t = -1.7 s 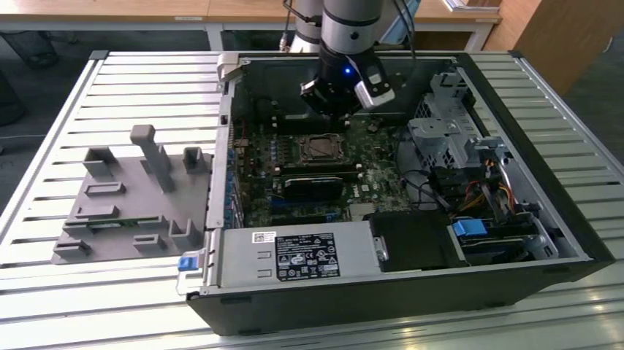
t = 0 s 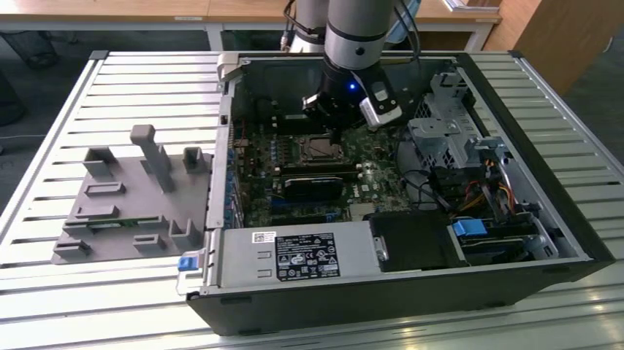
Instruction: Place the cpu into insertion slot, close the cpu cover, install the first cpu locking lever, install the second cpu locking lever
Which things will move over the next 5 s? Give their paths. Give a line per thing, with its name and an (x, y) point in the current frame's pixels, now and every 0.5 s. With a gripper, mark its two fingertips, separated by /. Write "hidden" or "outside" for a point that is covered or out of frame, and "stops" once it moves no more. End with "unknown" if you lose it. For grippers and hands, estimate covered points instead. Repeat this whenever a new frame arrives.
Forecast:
metal cpu locking lever: (340, 153) (340, 153) (340, 153) (340, 153) (339, 153) (337, 153) (335, 153) (331, 153) (329, 154) stops
gripper: (334, 143)/(334, 143) (335, 146)/(334, 146) (335, 148)/(335, 148) (336, 151)/(335, 151) (334, 152)/(333, 152) (333, 152)/(333, 152) (331, 154)/(330, 154) (326, 155)/(326, 155) (318, 156)/(318, 156) (315, 159)/(315, 159) (313, 161)/(313, 161)

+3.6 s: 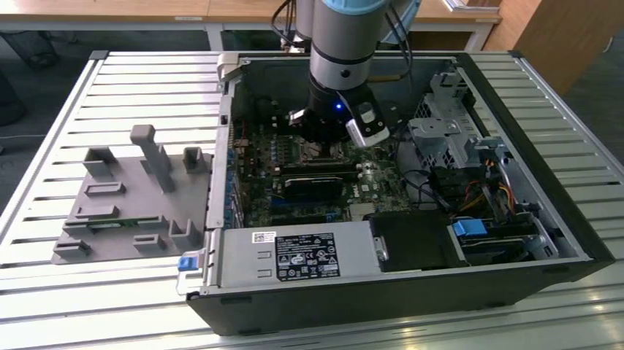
gripper: (325, 155)/(324, 155) (317, 157)/(316, 157) (315, 160)/(315, 160) (313, 161)/(312, 161) (310, 162)/(309, 162) (309, 162)/(308, 162) (307, 164)/(307, 164) (305, 163)/(305, 163) stops

